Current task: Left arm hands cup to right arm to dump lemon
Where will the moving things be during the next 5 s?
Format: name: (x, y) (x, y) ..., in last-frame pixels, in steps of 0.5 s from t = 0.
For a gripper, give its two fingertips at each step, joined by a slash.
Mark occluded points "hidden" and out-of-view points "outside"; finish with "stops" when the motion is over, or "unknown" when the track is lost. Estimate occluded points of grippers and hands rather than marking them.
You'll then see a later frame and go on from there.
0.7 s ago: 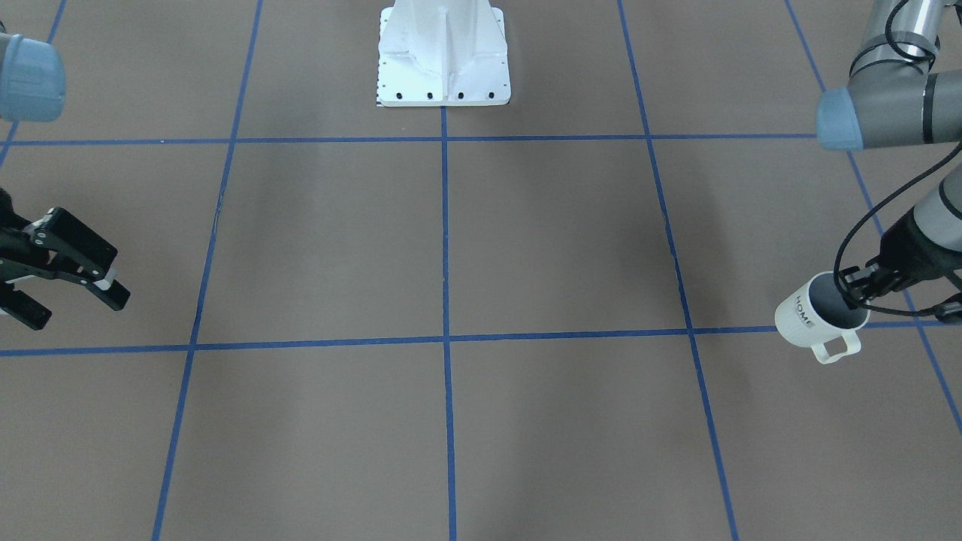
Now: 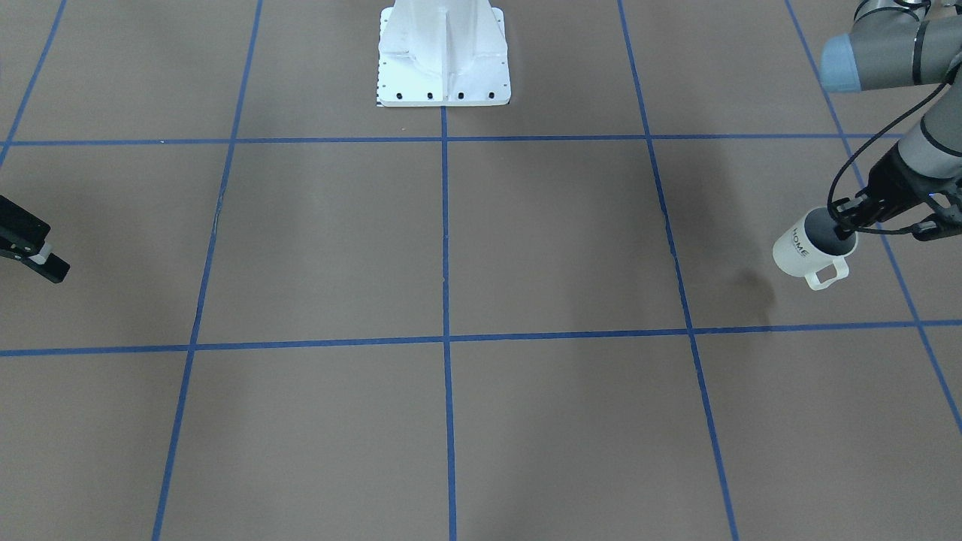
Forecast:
white mug: (813, 246) (797, 237) (781, 228) stops
robot's left gripper: (843, 235)/(841, 236) (814, 219)/(812, 220) (803, 216)/(801, 216) (803, 215)/(793, 216) (824, 204)/(776, 208) (882, 213)/(824, 210) outside/(906, 201) outside outside outside outside
robot's right gripper: (65, 275)/outside (66, 273)/(0, 288) (70, 273)/(5, 288) (71, 273)/(6, 288) (59, 276)/outside outside outside outside outside outside outside

